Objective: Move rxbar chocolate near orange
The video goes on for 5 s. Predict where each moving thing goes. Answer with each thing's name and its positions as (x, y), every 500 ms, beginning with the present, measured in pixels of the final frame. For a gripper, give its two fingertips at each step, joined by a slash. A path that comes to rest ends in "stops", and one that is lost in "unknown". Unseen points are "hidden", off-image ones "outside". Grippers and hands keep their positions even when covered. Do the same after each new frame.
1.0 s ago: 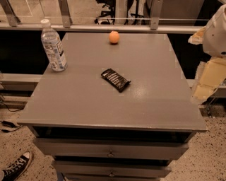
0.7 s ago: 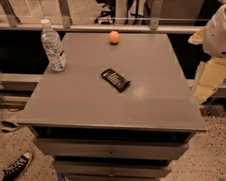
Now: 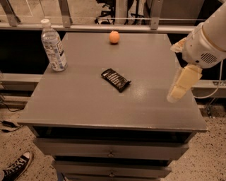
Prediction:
black rxbar chocolate bar: (116, 80) (116, 80) (116, 80) (116, 80) (115, 80) (113, 81) (112, 81) (116, 73) (125, 60) (127, 56) (127, 51)
robot gripper with tan fingers: (171, 100)/(172, 49) (147, 97)/(152, 56) (131, 97)/(138, 60) (122, 98)/(132, 63) (117, 95)/(125, 68) (113, 89)/(117, 74) (111, 86)/(114, 76) (118, 76)/(119, 70) (128, 61)/(129, 57) (130, 57)/(130, 53) (130, 51)/(131, 48)

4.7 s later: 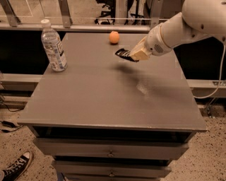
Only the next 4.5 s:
black rxbar chocolate bar: (127, 55) (128, 49) (128, 42) (129, 38) (129, 38) (129, 38) (129, 40) (129, 44) stops
robot gripper with tan fingers: (130, 56)/(131, 52) (131, 49)/(131, 46) (131, 42)/(131, 39) (131, 38)/(131, 35) (131, 38)/(131, 35) (130, 38)/(131, 35) (130, 40)/(131, 36) (129, 47)/(138, 29) (134, 49)/(148, 24) (140, 48)/(157, 22)

